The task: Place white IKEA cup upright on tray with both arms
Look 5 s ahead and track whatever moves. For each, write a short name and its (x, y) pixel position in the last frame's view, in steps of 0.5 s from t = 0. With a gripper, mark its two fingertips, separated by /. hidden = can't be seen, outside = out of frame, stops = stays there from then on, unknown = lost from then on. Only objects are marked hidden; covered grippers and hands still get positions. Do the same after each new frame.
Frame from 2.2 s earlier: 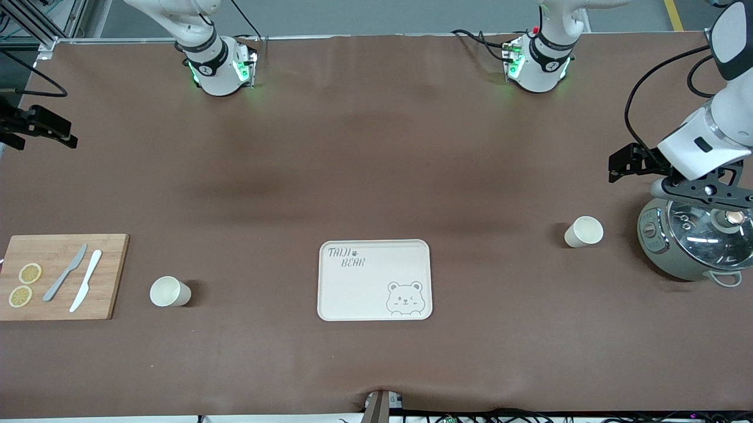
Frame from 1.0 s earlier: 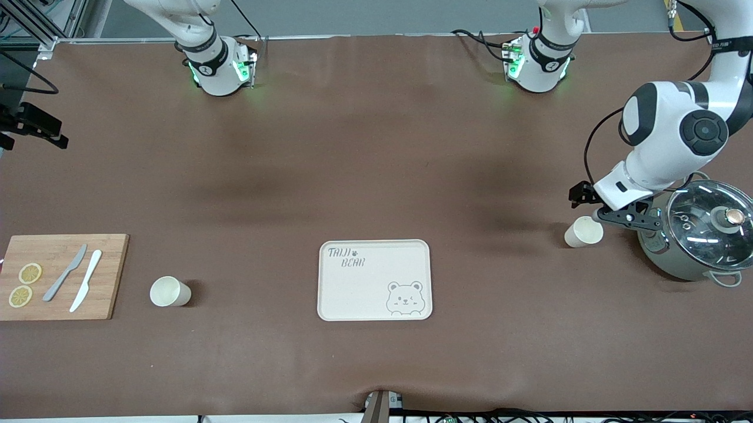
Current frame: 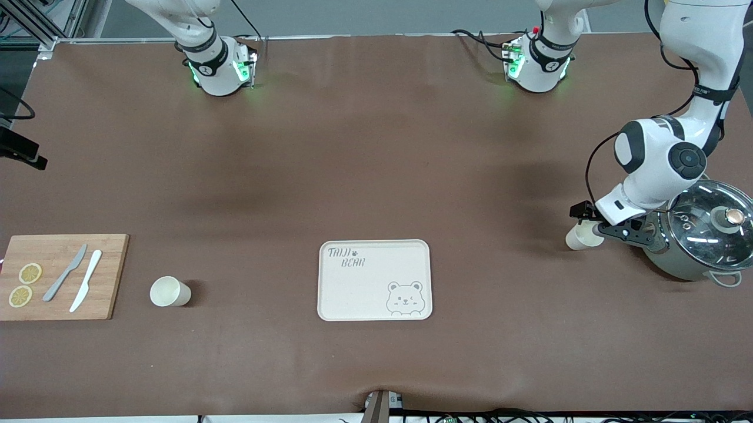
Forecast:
white cup: (584, 235) (586, 237) (589, 240) (590, 243) (586, 246) (583, 249) (578, 253) (562, 262) (511, 275) (467, 271) (428, 266)
robot's left gripper: (577, 224)/(609, 232) (580, 225)/(612, 234) (595, 225)/(628, 235) (598, 230)/(632, 240) (596, 234)/(629, 244) (584, 252)/(613, 261) (580, 260)/(590, 263) (571, 269)/(574, 270) (512, 282)/(515, 282) (468, 278)/(471, 277) (432, 268)/(434, 268)
robot's right gripper: outside/(44, 166) (2, 160)/(51, 160) (13, 176)/(59, 177) (55, 233)/(95, 233) (67, 255)/(106, 255) (96, 283)/(131, 283) (114, 287)/(147, 290) (120, 289)/(152, 293) (128, 291)/(158, 295) (134, 288)/(165, 291) (142, 289)/(168, 291)

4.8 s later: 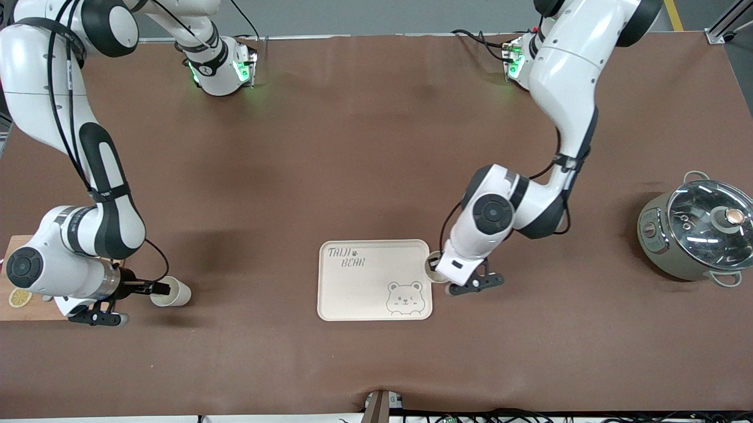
white cup: (438, 268) (407, 263) stops
white cup: (171, 291) (171, 291) (174, 281) (181, 281) (215, 277) (281, 269) (325, 267) (344, 267) stops
robot's left gripper: (445, 270)/(448, 269) (415, 266)/(418, 265) (411, 266)/(414, 265) (407, 268)/(417, 266) (401, 270)/(431, 261) (411, 265)/(444, 254) (550, 283)/(590, 278) (623, 276)/(665, 274) (643, 198)/(691, 199) (607, 143)/(655, 147) (626, 148)/(672, 151)
robot's right gripper: (138, 288)/(167, 291) (152, 286)/(167, 287) (163, 279)/(165, 279) (170, 281)/(171, 281) (204, 273)/(205, 274) (278, 261)/(279, 261) (325, 263)/(327, 264) (337, 262)/(338, 262) (341, 261)/(342, 262) (331, 259)/(348, 270) (297, 216)/(330, 234)

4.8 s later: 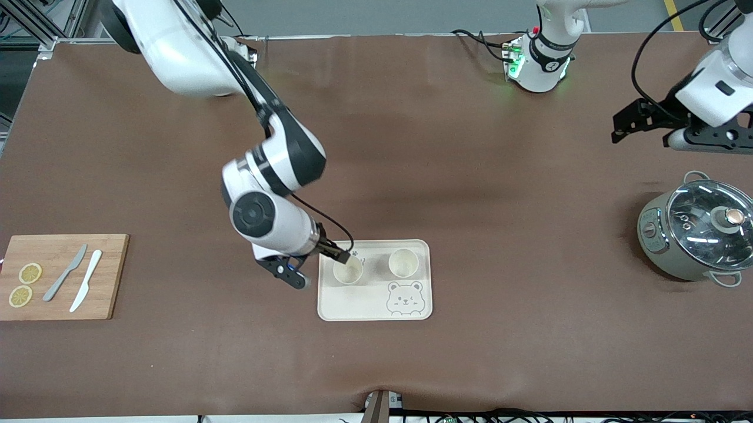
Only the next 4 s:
robot's left gripper: (614, 140)/(661, 143) (620, 168)/(665, 172) (621, 175)/(669, 180) (601, 171)/(648, 178) (613, 173)/(661, 179) (613, 172)/(662, 178) (610, 174)/(658, 179) (620, 178)/(669, 183) (626, 182)/(675, 187)
robot's right gripper: (313, 237)/(343, 254) (228, 155)/(270, 167) (52, 139)/(100, 140) (42, 179)/(88, 178) (45, 149)/(92, 147) (45, 150)/(92, 148) (45, 150)/(93, 148) (39, 149)/(88, 147) (51, 153)/(99, 149)

